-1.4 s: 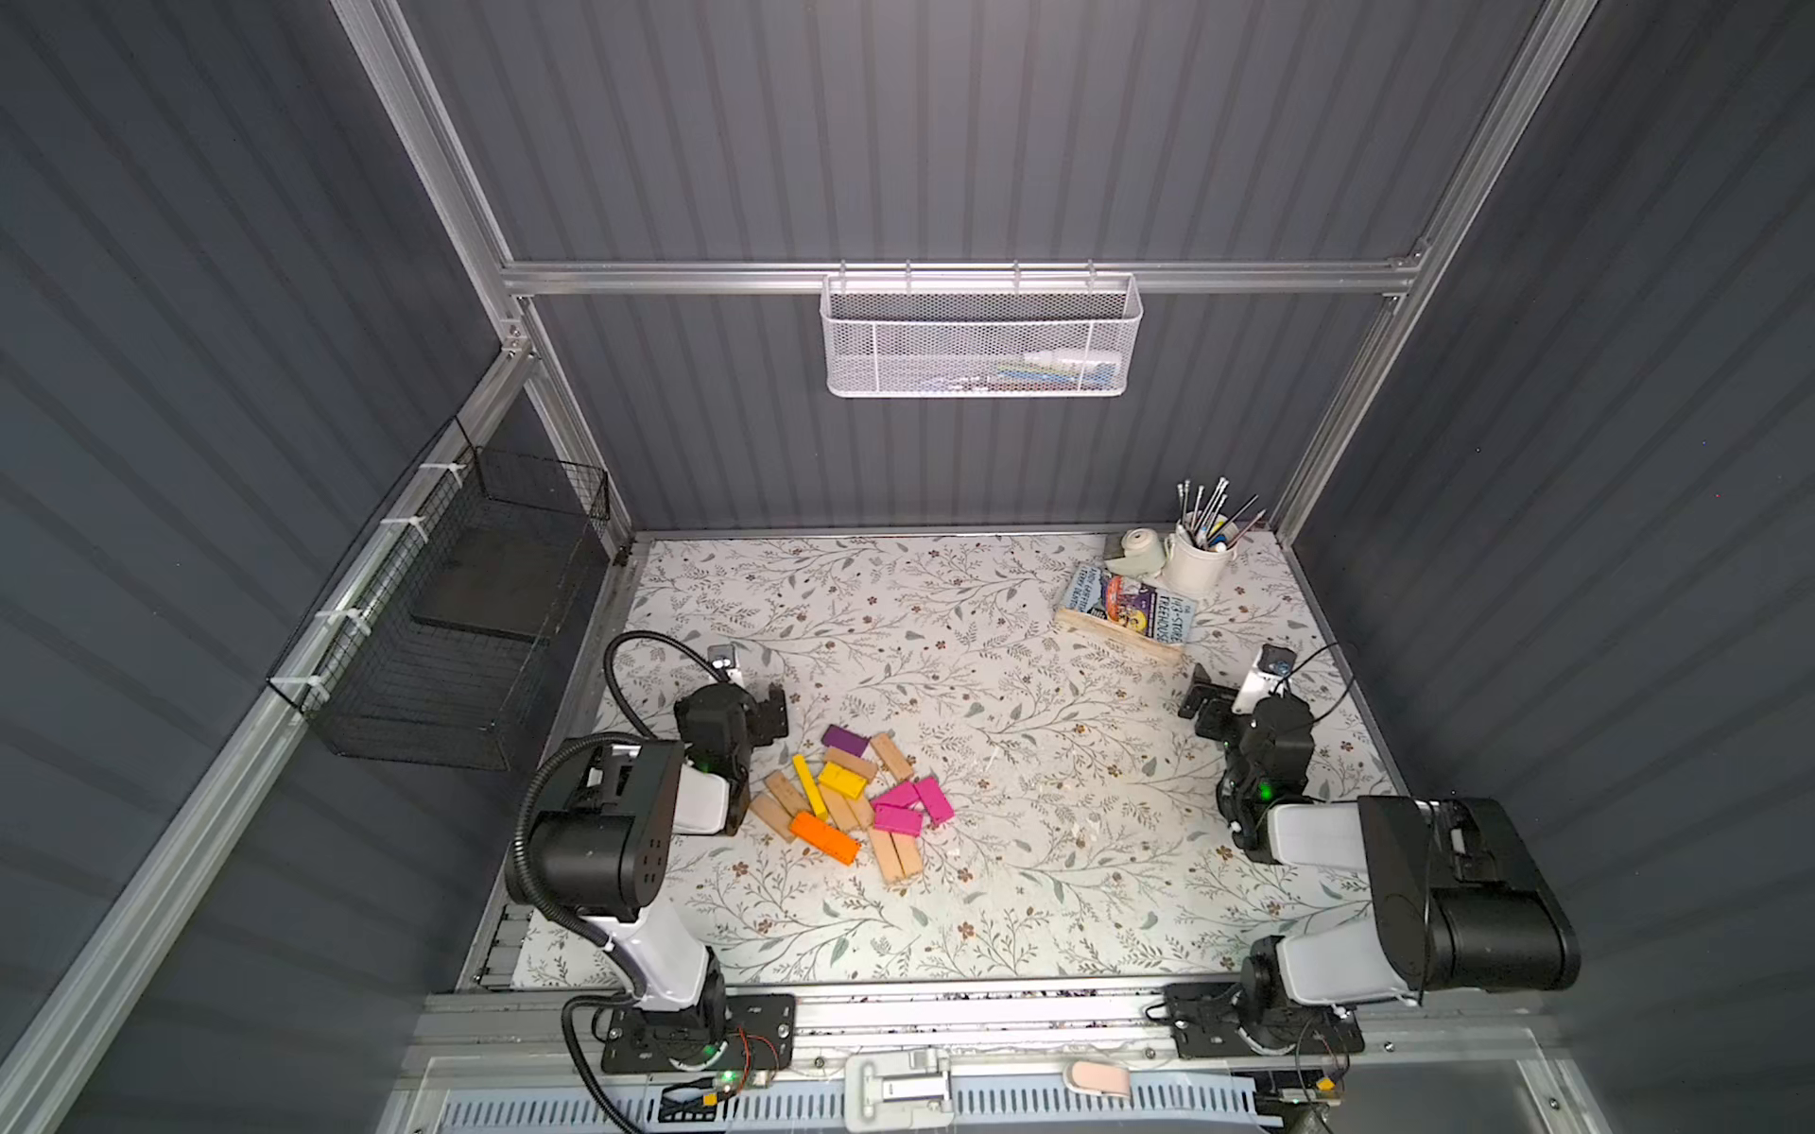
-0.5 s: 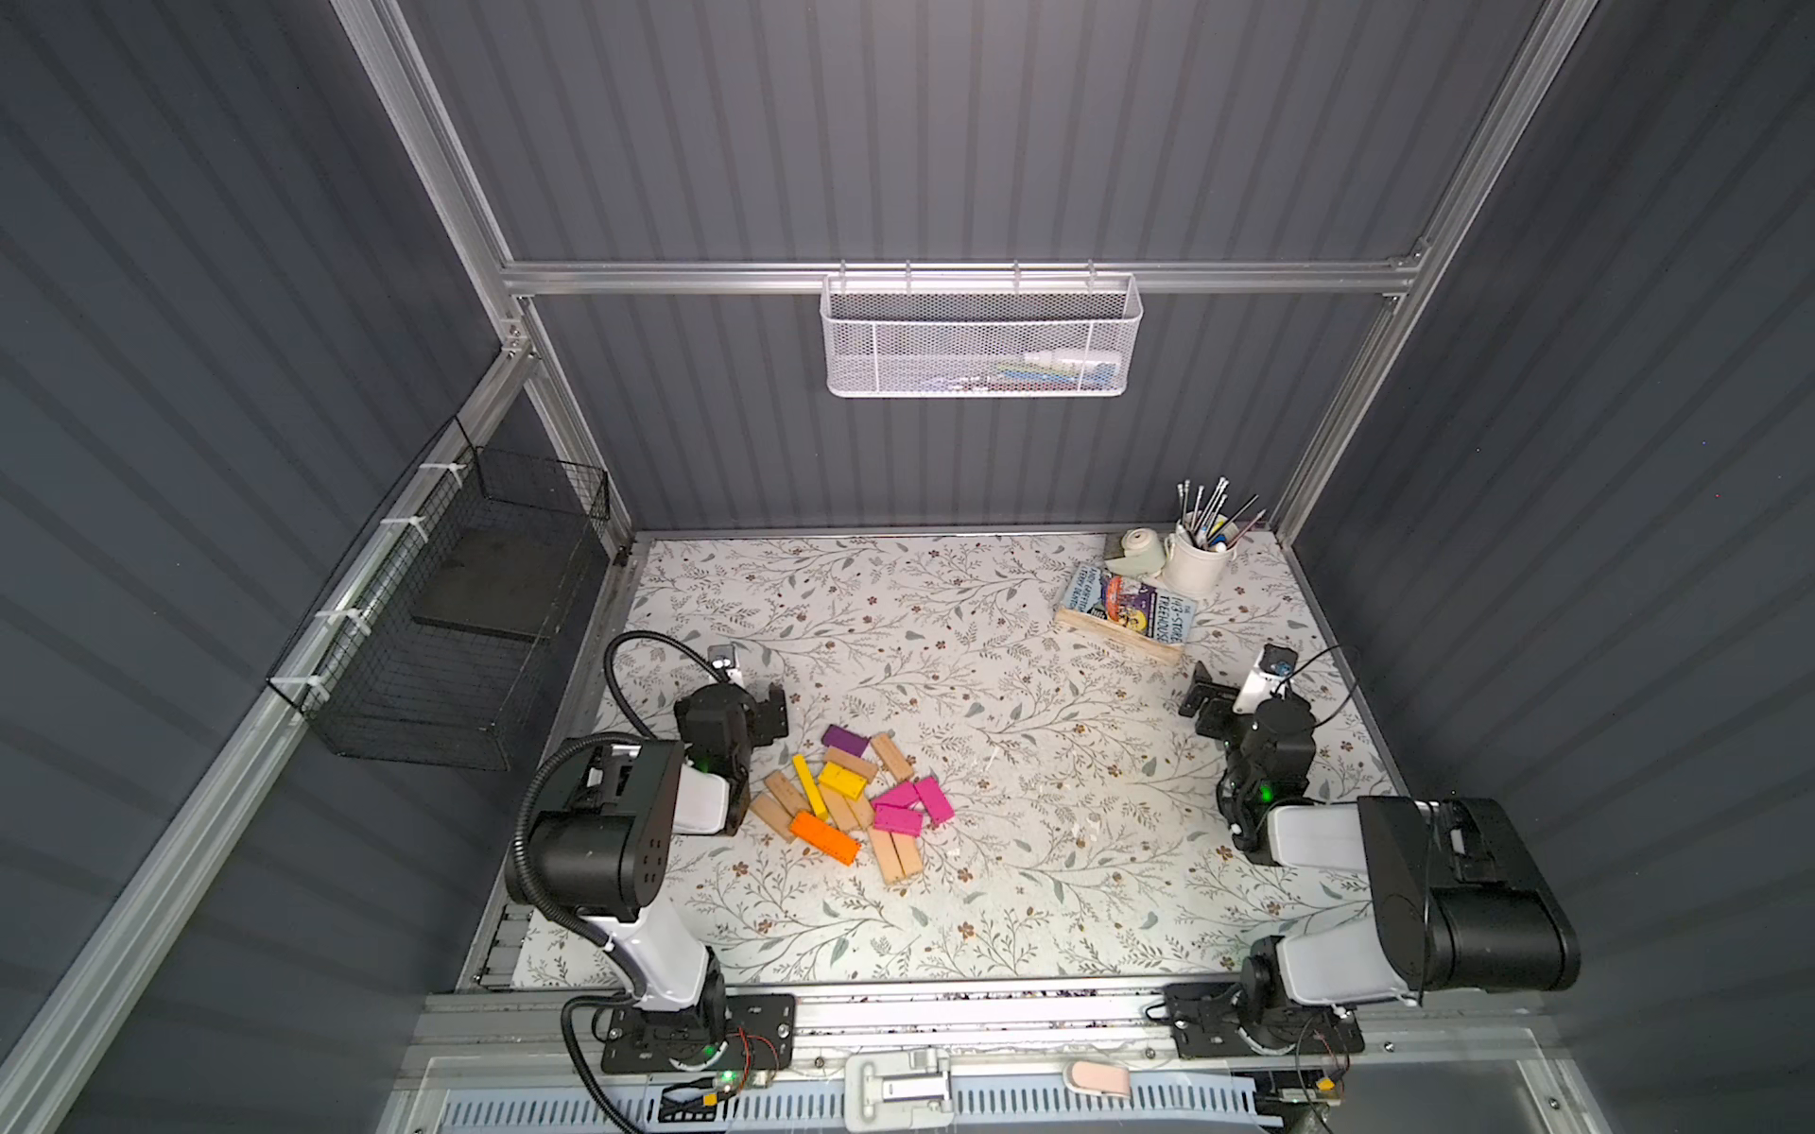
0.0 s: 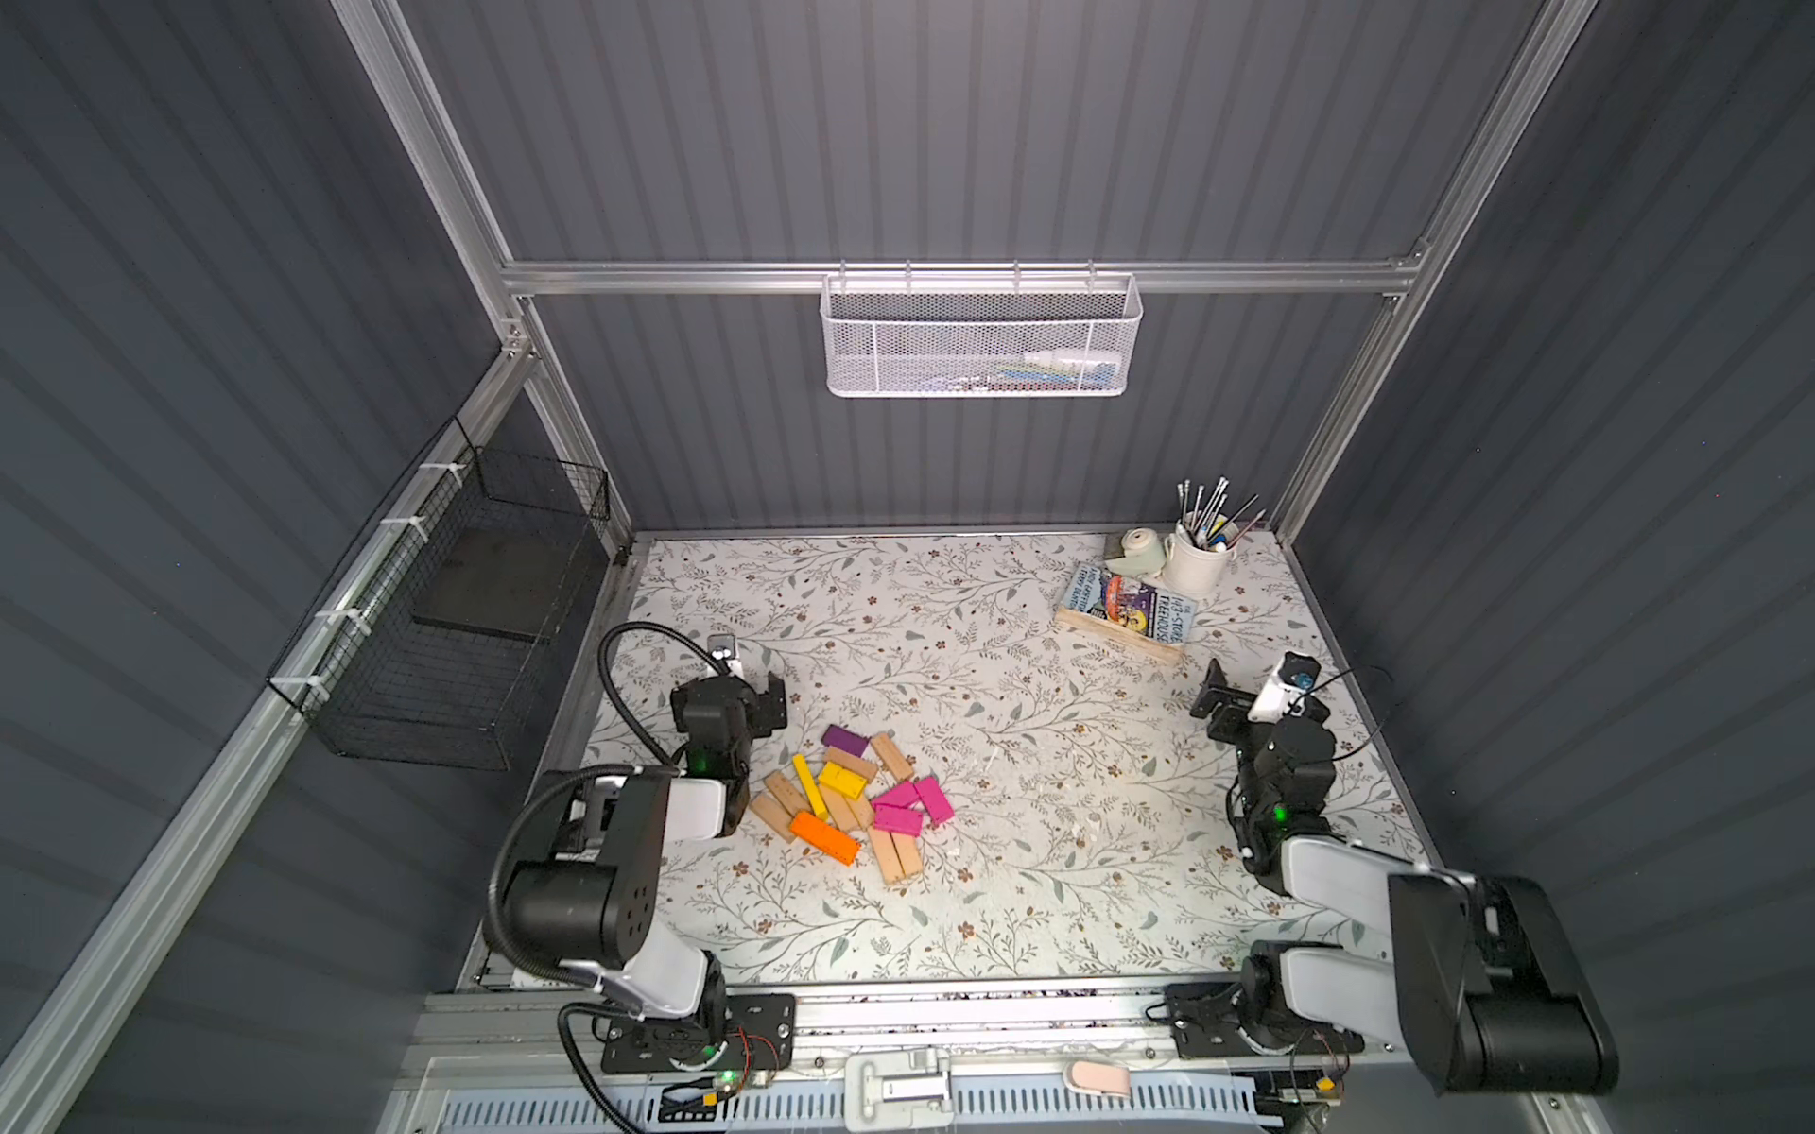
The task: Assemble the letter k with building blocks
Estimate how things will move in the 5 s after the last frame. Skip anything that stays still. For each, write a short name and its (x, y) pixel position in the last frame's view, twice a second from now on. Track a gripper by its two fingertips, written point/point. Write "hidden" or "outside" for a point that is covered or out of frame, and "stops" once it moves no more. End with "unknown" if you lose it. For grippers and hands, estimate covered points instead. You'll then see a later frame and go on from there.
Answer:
plain wooden block: (890, 754) (890, 754) (890, 754) (890, 754) (890, 754) (890, 754) (890, 754) (956, 739) (1054, 717) (1139, 702) (1136, 703)
left gripper: (689, 680)/(774, 675) (735, 689)/(790, 708) (781, 697)/(805, 741) (805, 719)/(814, 770) (805, 726)/(814, 775) (807, 727)/(816, 775) (808, 726)/(817, 774) (854, 734)/(856, 779) (922, 747)/(915, 786) (990, 766)/(974, 799) (1001, 762)/(984, 795)
right gripper: (1214, 661)/(1290, 678) (1090, 683)/(1141, 711) (966, 705)/(993, 744) (893, 725)/(912, 761) (883, 743)/(906, 767) (879, 750)/(905, 768) (881, 751)/(905, 766) (945, 737)/(971, 747) (1039, 716)/(1070, 720) (1122, 700)/(1156, 700) (1122, 698)/(1154, 700)

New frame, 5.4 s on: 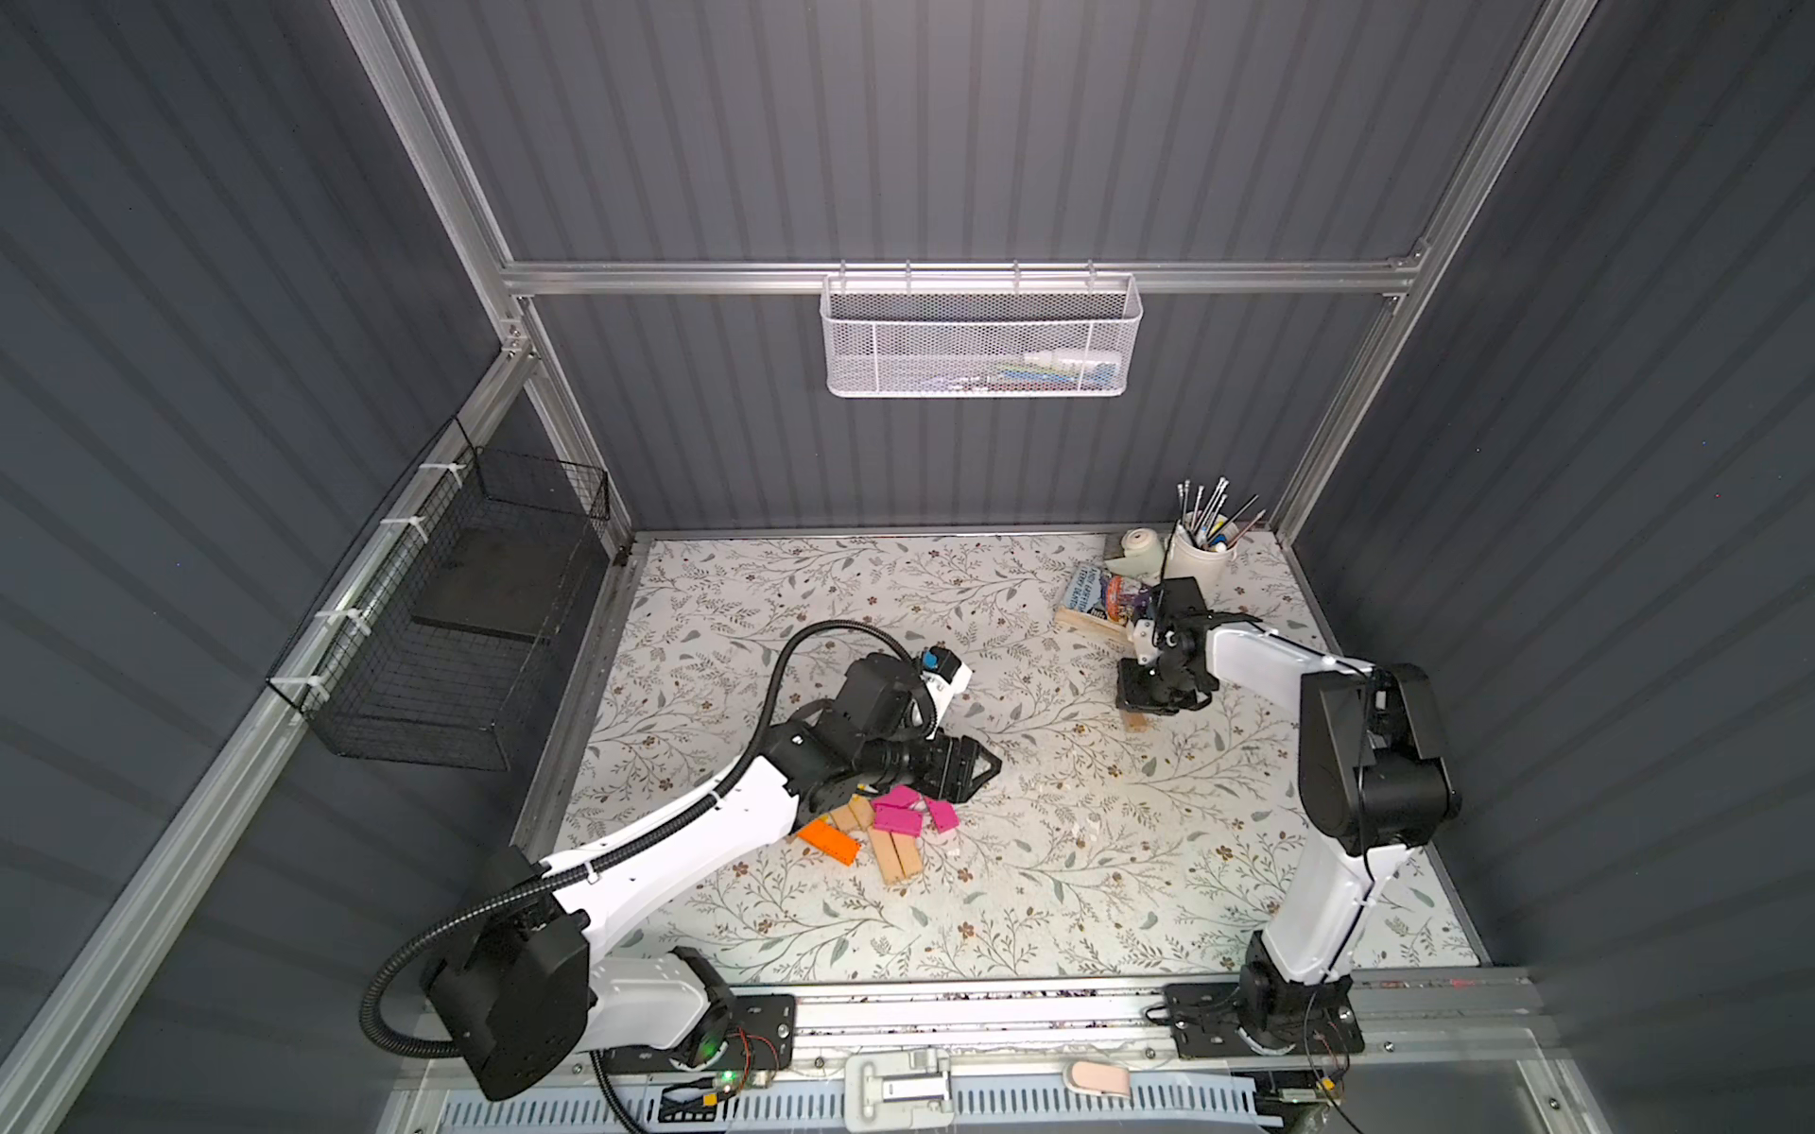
plain wooden block: hidden hidden hidden (771, 814) (771, 814) (770, 817) (769, 821) (767, 831) (849, 787) (992, 760) (1048, 751)
left gripper: (998, 757)/(981, 791) (986, 752)/(969, 789) (950, 743)/(937, 787) (836, 755)/(807, 790) (796, 794)/(755, 816) (790, 807)/(747, 826) (789, 814)/(744, 831) (787, 822)/(743, 835) (869, 781)/(828, 792) (1012, 762)/(972, 765) (1068, 754)/(1028, 754)
right gripper: (1117, 700)/(1151, 703) (1119, 699)/(1155, 703) (1112, 685)/(1143, 702) (1028, 701)/(1047, 737) (998, 711)/(1015, 748) (993, 712)/(1010, 748) (991, 712)/(1008, 748) (990, 712)/(1007, 748) (1046, 684)/(1061, 725) (1134, 670)/(1142, 713) (1154, 676)/(1157, 719)

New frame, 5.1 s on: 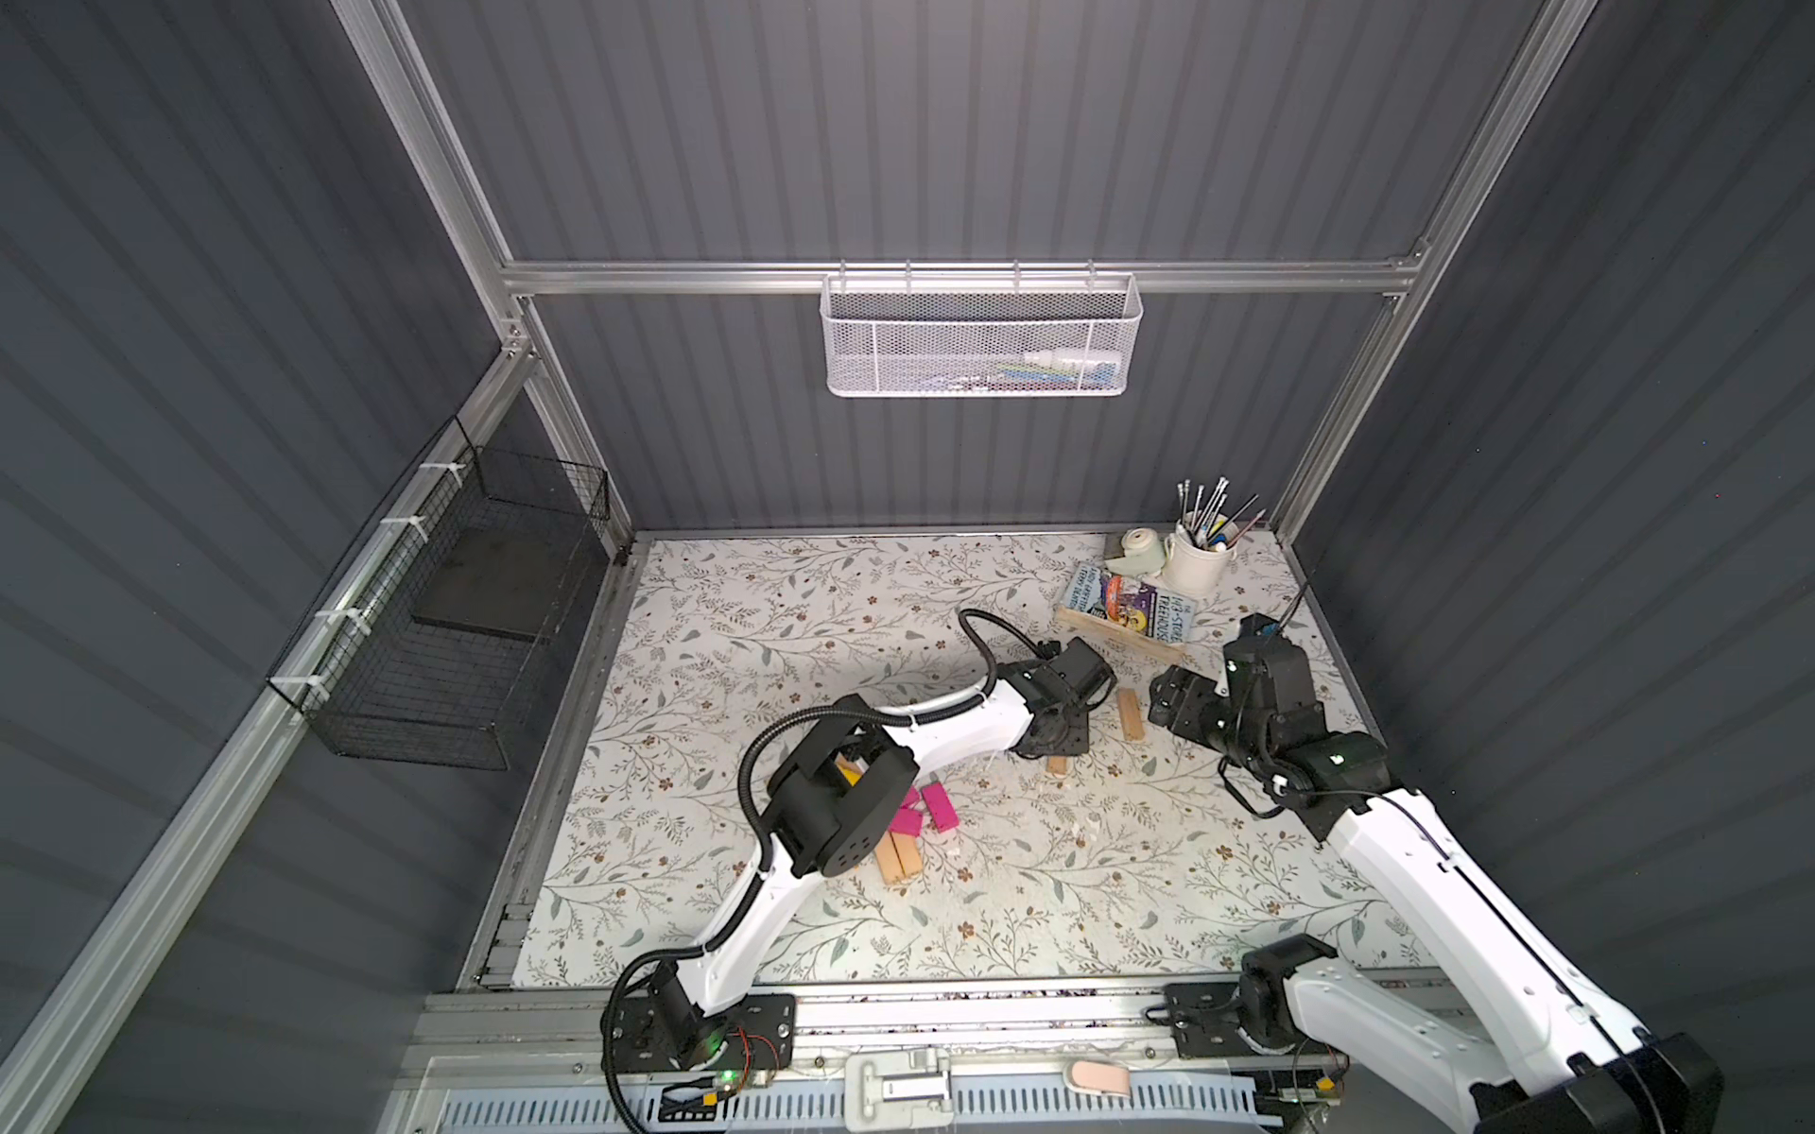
plain wooden block: (1055, 748) (1049, 748) (1049, 748) (1049, 748) (1051, 750) (1093, 753) (1135, 766) stops
left gripper: (1075, 751)/(1035, 751) (1069, 748)/(1018, 751) (978, 707)/(957, 761) (966, 769)/(928, 819) (958, 792)/(913, 842) stops
right gripper: (1154, 678)/(1157, 720) (1143, 686)/(1149, 729) (1073, 710)/(1094, 743) (1046, 736)/(1078, 747) (1035, 747)/(1070, 750) (1076, 750)/(1110, 753) (1120, 760)/(1154, 763) stops

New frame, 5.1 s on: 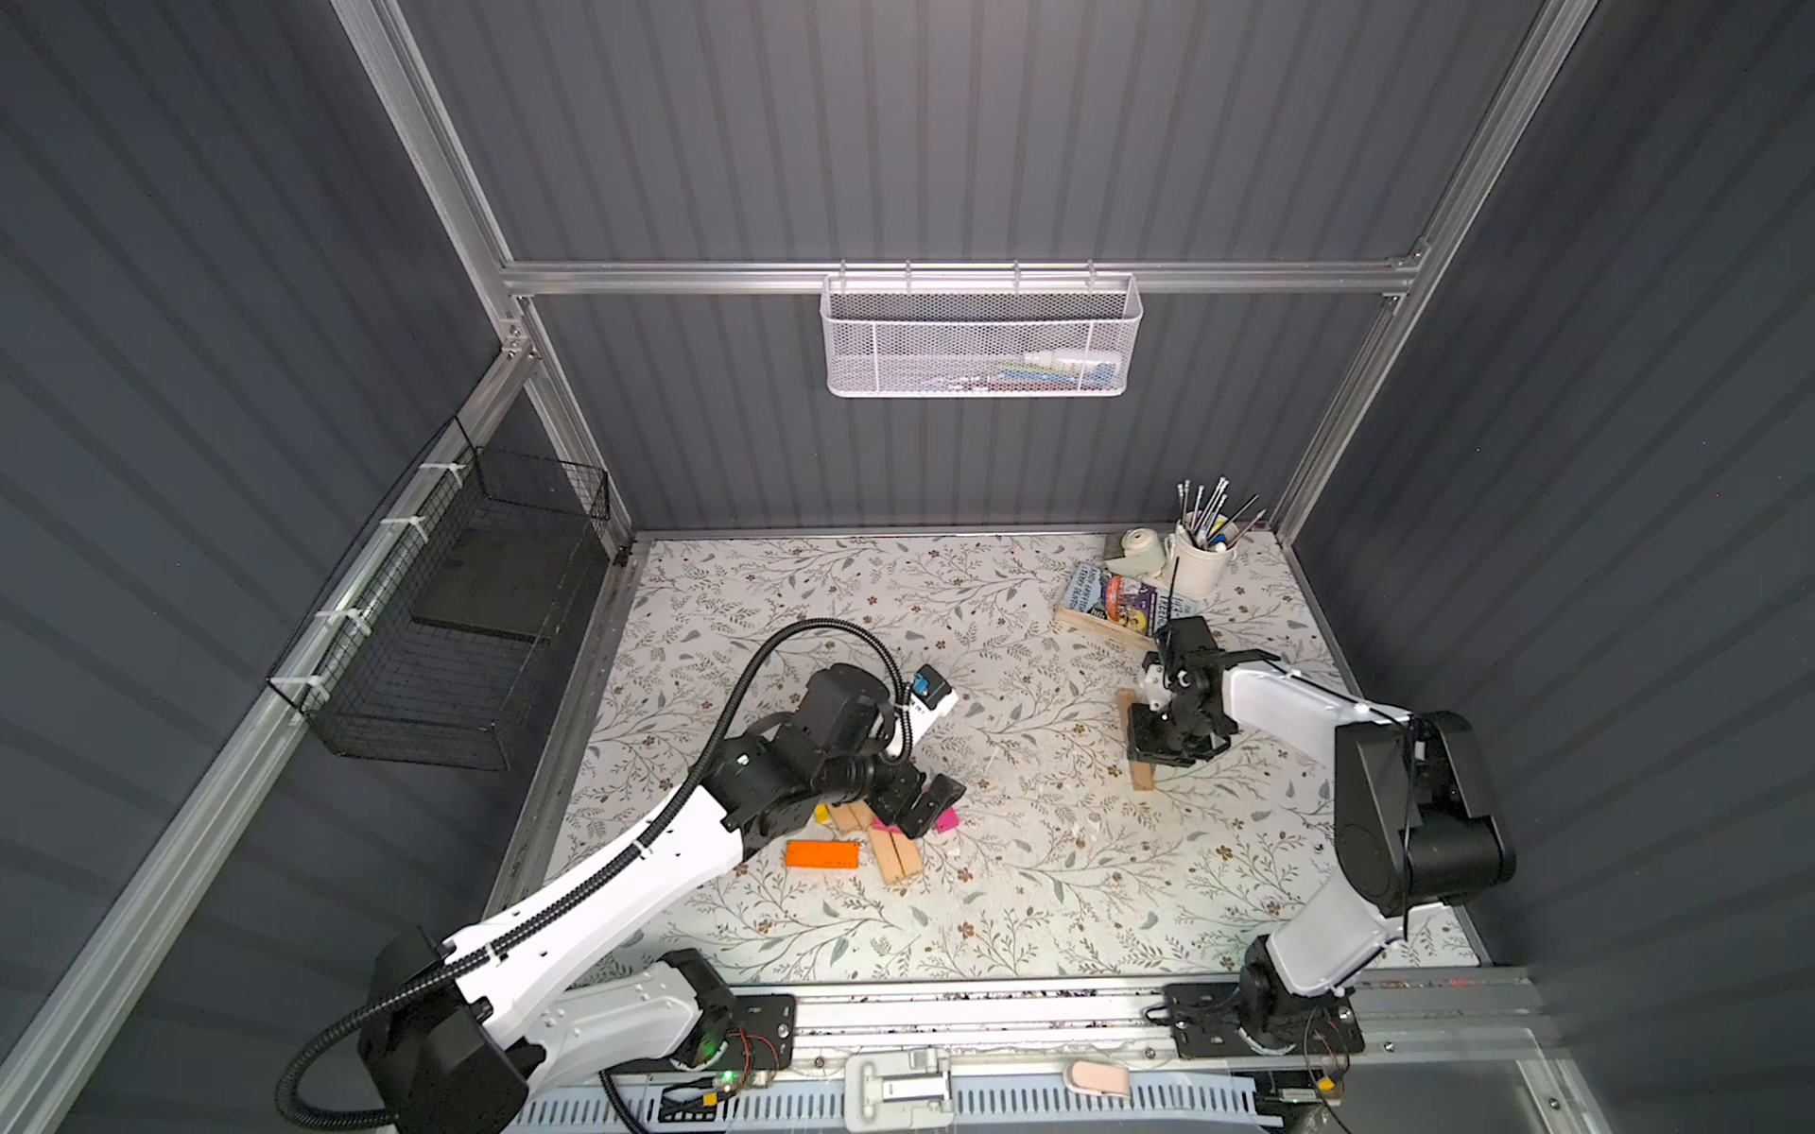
plain wooden block: hidden hidden hidden hidden hidden (788, 797) (789, 797) (790, 800) (786, 805) hidden (1041, 754)
left gripper: (964, 785)/(916, 836) (964, 785)/(916, 836) (961, 782)/(913, 833) (944, 769)/(908, 821) (880, 753)/(859, 798) (800, 781)/(760, 803) (806, 789)/(764, 811) (810, 795)/(768, 814) (828, 793)/(786, 809) (984, 755)/(944, 762) (1048, 761)/(1008, 760)
right gripper: (1126, 754)/(1160, 757) (1124, 754)/(1158, 757) (1123, 753)/(1158, 757) (1120, 728)/(1150, 744) (1084, 691)/(1103, 730) (1004, 717)/(1035, 762) (1005, 711)/(1035, 757) (1010, 709)/(1038, 754) (1026, 703)/(1053, 748) (1117, 664)/(1137, 710) (1139, 671)/(1156, 716)

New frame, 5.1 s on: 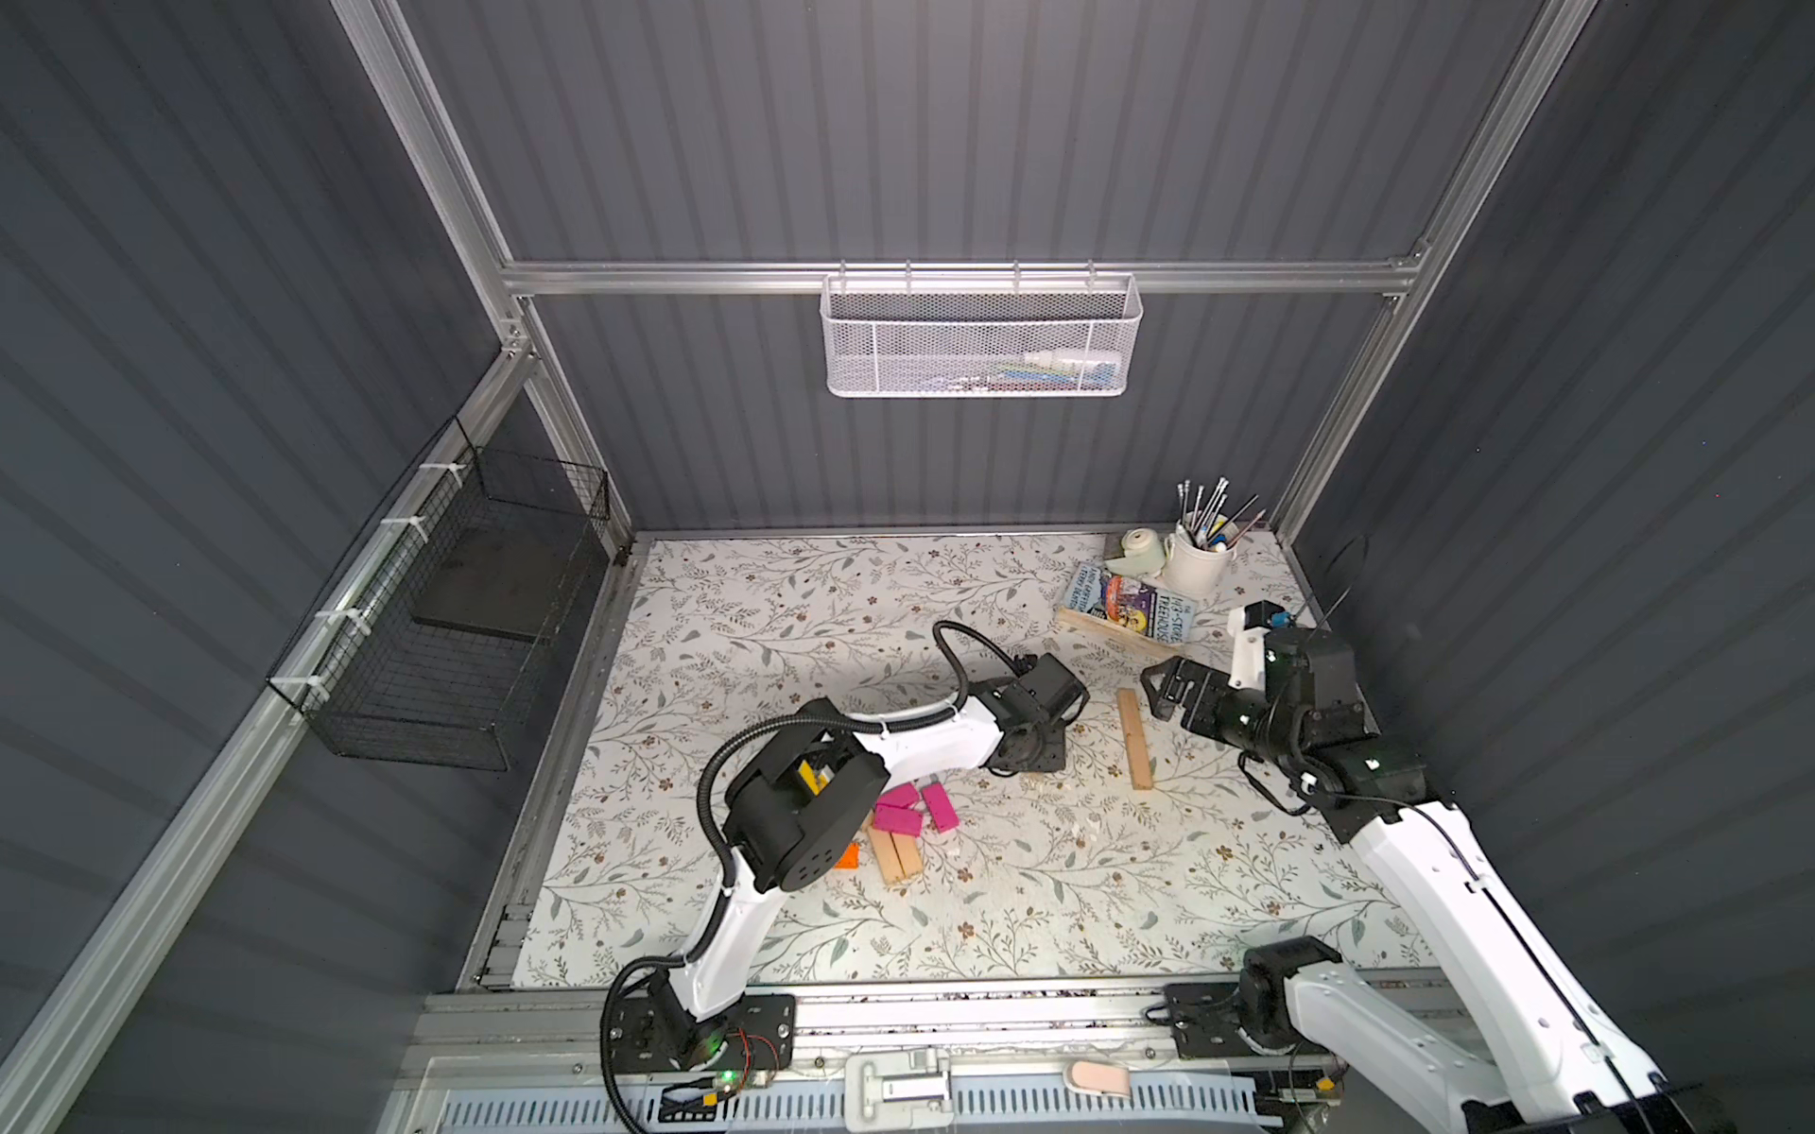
plain wooden block: (1041, 754) (1038, 751) (1038, 751) (1038, 752) (1041, 757) (1071, 776) (1136, 815) (1154, 830) stops
left gripper: (1061, 763)/(1021, 760) (1035, 740)/(998, 752) (958, 712)/(937, 758) (917, 760)/(880, 810) (918, 782)/(875, 832) (925, 789)/(878, 837) (946, 802)/(888, 845) (946, 804)/(886, 846) (948, 810)/(886, 852) stops
right gripper: (1143, 672)/(1160, 717) (1126, 685)/(1146, 726) (1076, 716)/(1099, 743) (1027, 739)/(1061, 753) (1022, 747)/(1058, 754) (1054, 768)/(1088, 774) (1117, 806)/(1153, 812) stops

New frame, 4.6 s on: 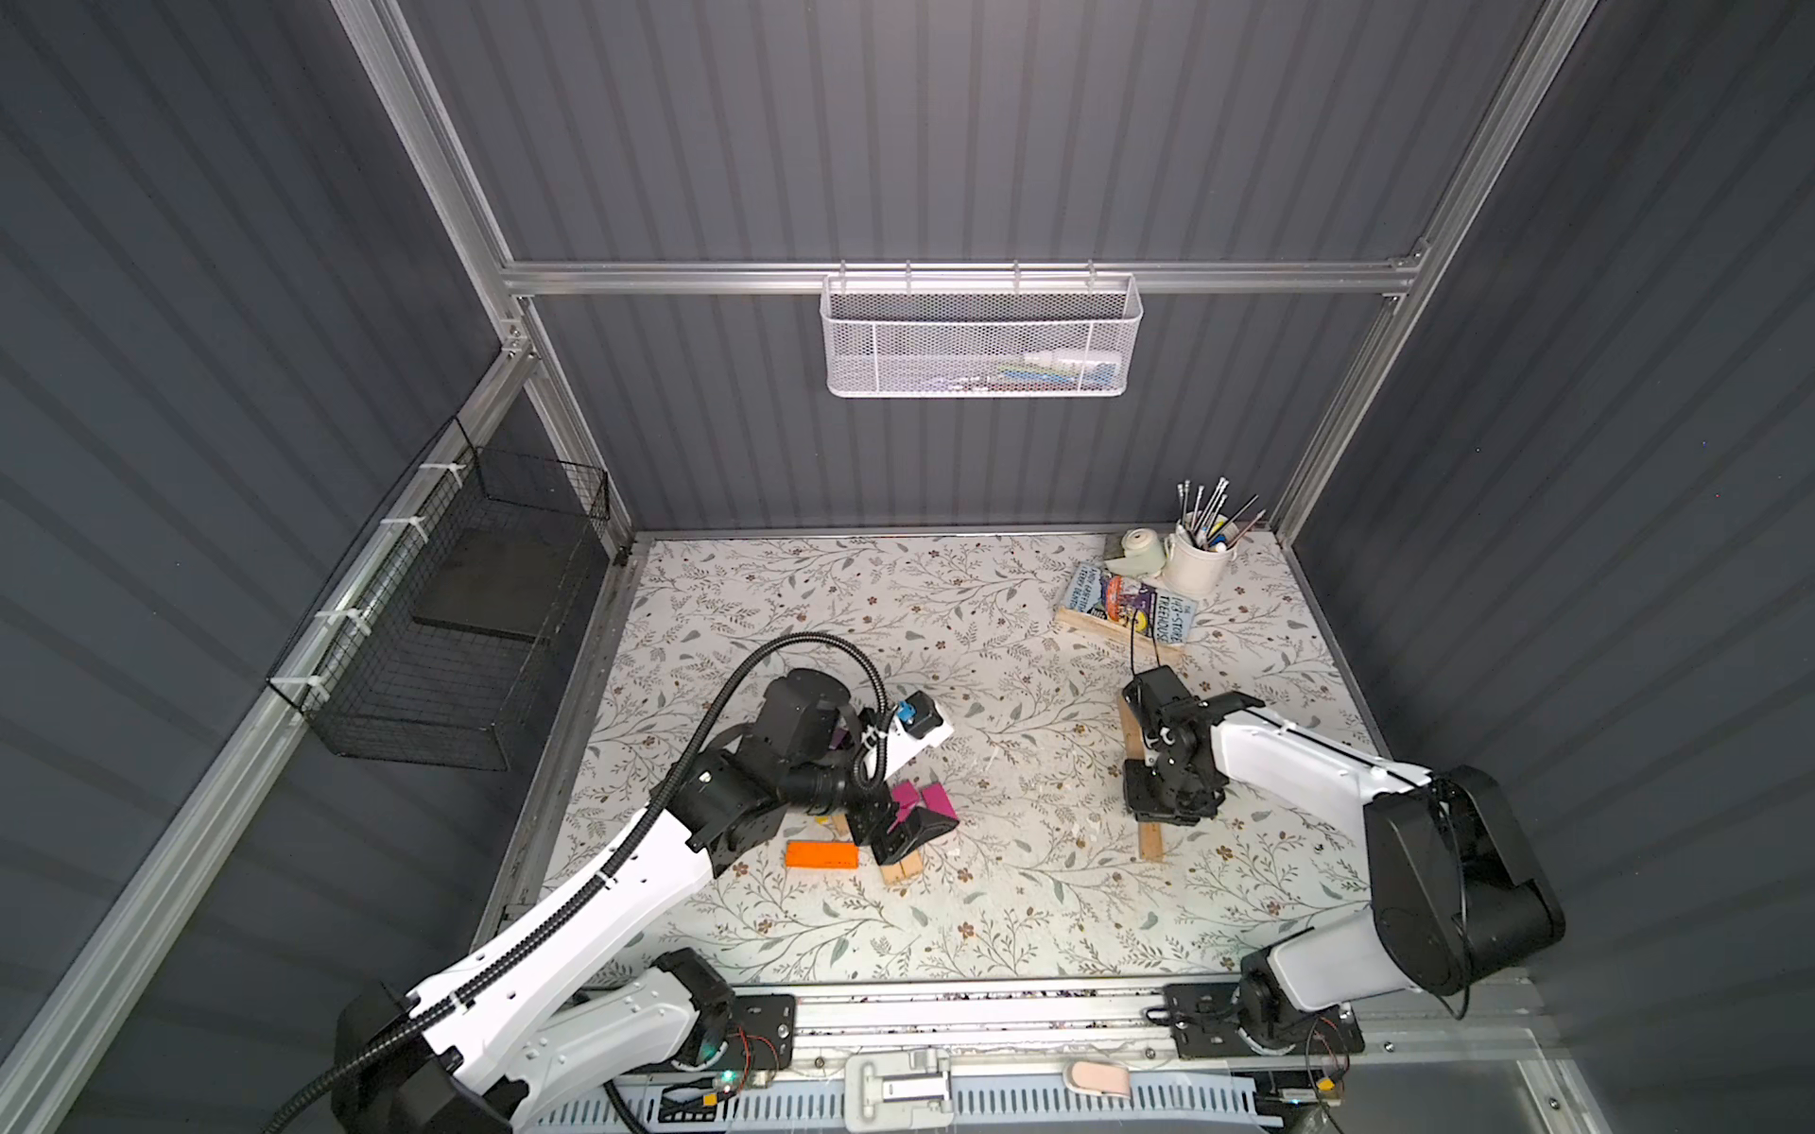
left gripper: (956, 822)/(890, 862) (956, 820)/(890, 859) (956, 819)/(890, 858) (956, 819)/(890, 856) (956, 819)/(890, 856) (956, 819)/(890, 856) (956, 819)/(890, 856) (956, 819)/(890, 856) (956, 819)/(890, 856) (913, 747)/(886, 795) (836, 765)/(803, 796)
right gripper: (1129, 811)/(1166, 816) (1131, 811)/(1166, 816) (1130, 809)/(1166, 814) (1129, 806)/(1166, 811) (1129, 804)/(1164, 809) (1129, 802)/(1163, 808) (1129, 802)/(1163, 808) (1129, 802)/(1163, 808) (1129, 802)/(1163, 808) (1124, 734)/(1145, 765) (1046, 722)/(1074, 763)

